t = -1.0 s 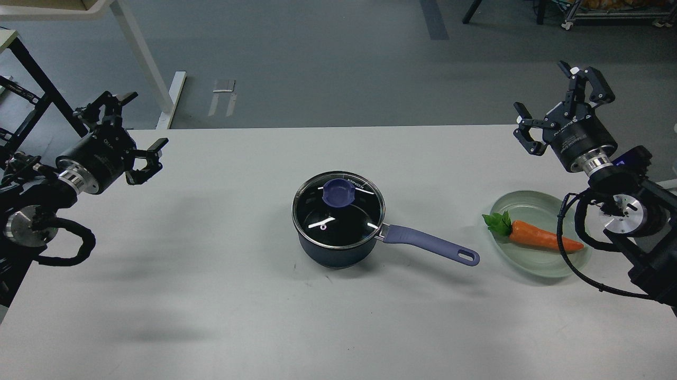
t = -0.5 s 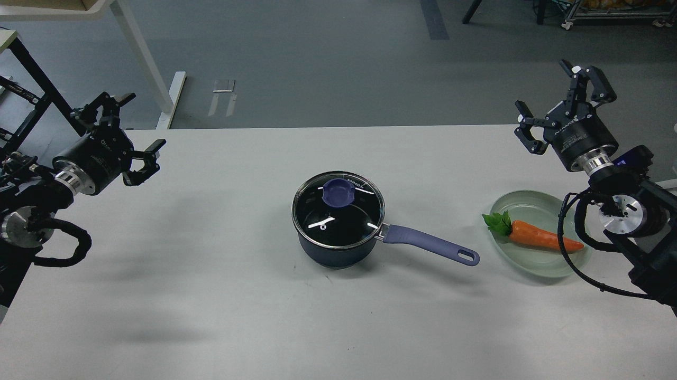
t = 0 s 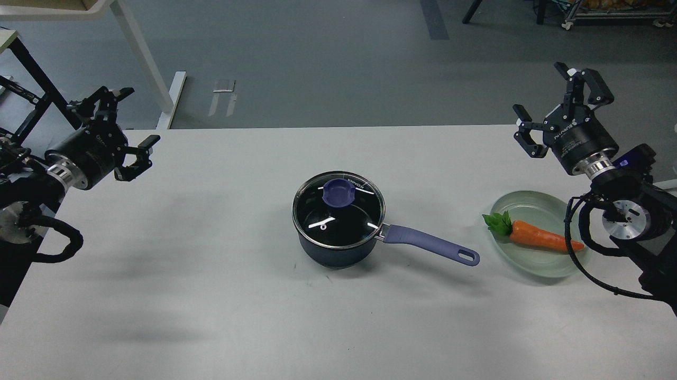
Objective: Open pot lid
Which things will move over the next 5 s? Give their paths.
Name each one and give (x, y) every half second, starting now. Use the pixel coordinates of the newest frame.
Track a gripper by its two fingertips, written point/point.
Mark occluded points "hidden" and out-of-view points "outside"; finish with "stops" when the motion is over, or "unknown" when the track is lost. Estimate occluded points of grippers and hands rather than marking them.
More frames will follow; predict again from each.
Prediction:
robot's left gripper: (126, 89)/(151, 132) (118, 73)/(148, 117) (122, 56)/(152, 101) (119, 48)/(150, 94) (126, 37)/(157, 84) (139, 35)/(164, 82) (263, 78)/(241, 88) (346, 191)/(327, 150) (347, 206)/(331, 165) (345, 211)/(329, 172) (347, 213)/(335, 184)
robot's right gripper: (556, 63)/(517, 102) (489, 38)/(488, 72) (431, 215)/(450, 180) (431, 254)/(446, 220) (421, 261)/(430, 241) (420, 257)/(426, 244) stops

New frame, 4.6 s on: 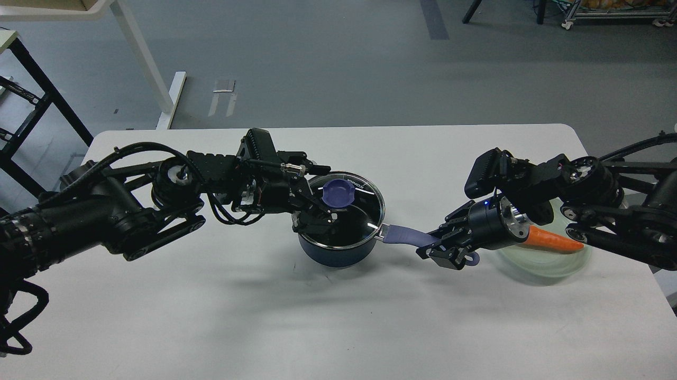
glass lid with blue knob: (338, 209) (328, 197) (317, 186) (273, 182) (186, 223) (166, 242) (163, 250) stops
robot's left gripper: (344, 213)/(329, 175) (346, 209)/(337, 186) (347, 199)/(341, 185) (249, 163)/(241, 148) (180, 220)/(172, 206) (166, 239)/(155, 223) (165, 254)/(145, 224) (161, 236)/(131, 209) (129, 96)/(125, 132) (98, 30)/(124, 79) (109, 29)/(138, 78)
robot's right gripper: (420, 255)/(427, 242) (420, 255)/(427, 241) (420, 255)/(427, 241) (421, 254)/(427, 240) (422, 253)/(429, 240) (421, 252)/(428, 238) (421, 252)/(428, 238) (420, 252)/(427, 238) (421, 257)/(433, 232) (428, 211)/(450, 184) (492, 34)/(494, 70)

